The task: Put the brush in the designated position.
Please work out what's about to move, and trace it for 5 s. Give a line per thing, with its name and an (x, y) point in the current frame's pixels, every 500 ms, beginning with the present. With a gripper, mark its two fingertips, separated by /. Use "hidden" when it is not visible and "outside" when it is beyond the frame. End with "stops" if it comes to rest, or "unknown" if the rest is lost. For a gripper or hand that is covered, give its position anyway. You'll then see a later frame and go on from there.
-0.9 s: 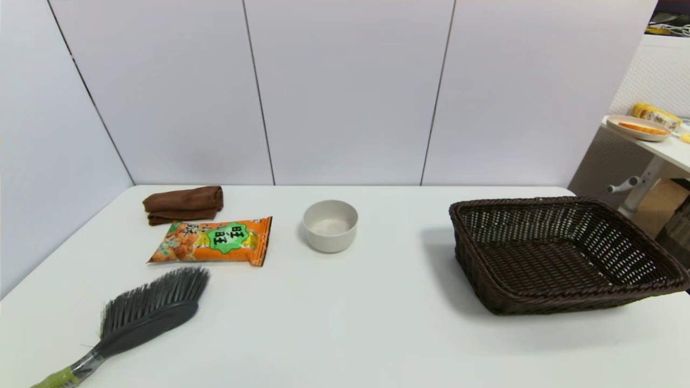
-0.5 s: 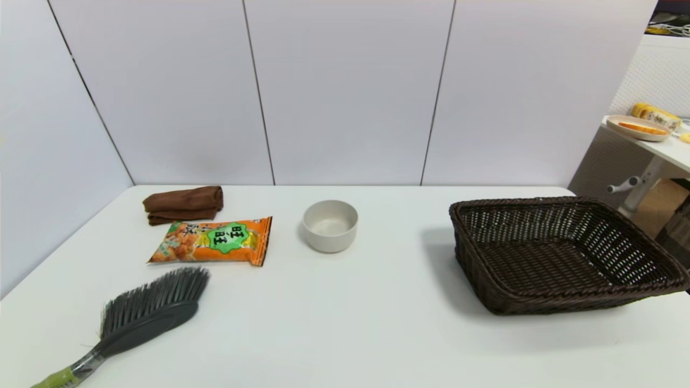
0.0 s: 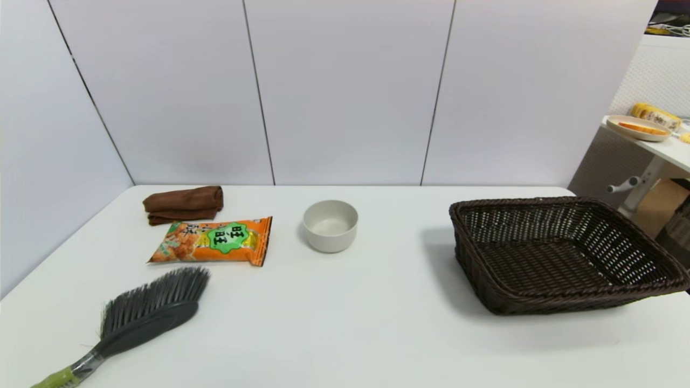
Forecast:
gray brush with green handle: (132, 322) (132, 322) (132, 322) (132, 322) (132, 322) (134, 319) (137, 314) (140, 289) (172, 188) (264, 127) (330, 139)
robot's left gripper: outside outside/(78, 356) (76, 287)/(124, 331) (99, 292)/(132, 335) (111, 303)/(140, 344) (118, 321)/(135, 345) (125, 334)/(129, 340) (134, 318)/(138, 323) (144, 201)/(148, 206) (259, 139)/(262, 143) (324, 152)/(327, 156)

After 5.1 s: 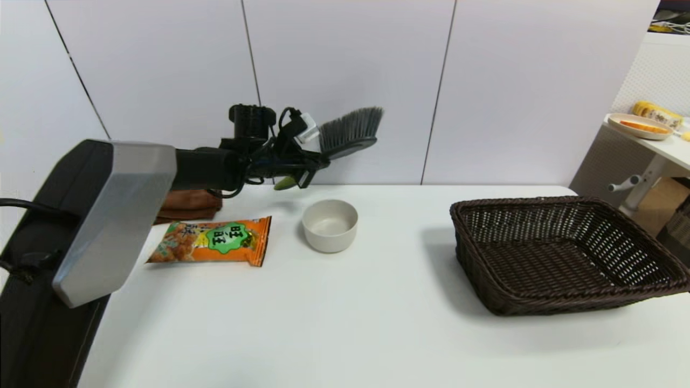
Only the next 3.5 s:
gray brush with green handle: (337, 141) (341, 162) (345, 183) (347, 191) stops
robot's left gripper: (327, 154)/(330, 158) (331, 173)/(334, 177) (326, 174)/(337, 190) (305, 152)/(325, 176) (168, 170)/(213, 207) outside/(58, 362) outside outside

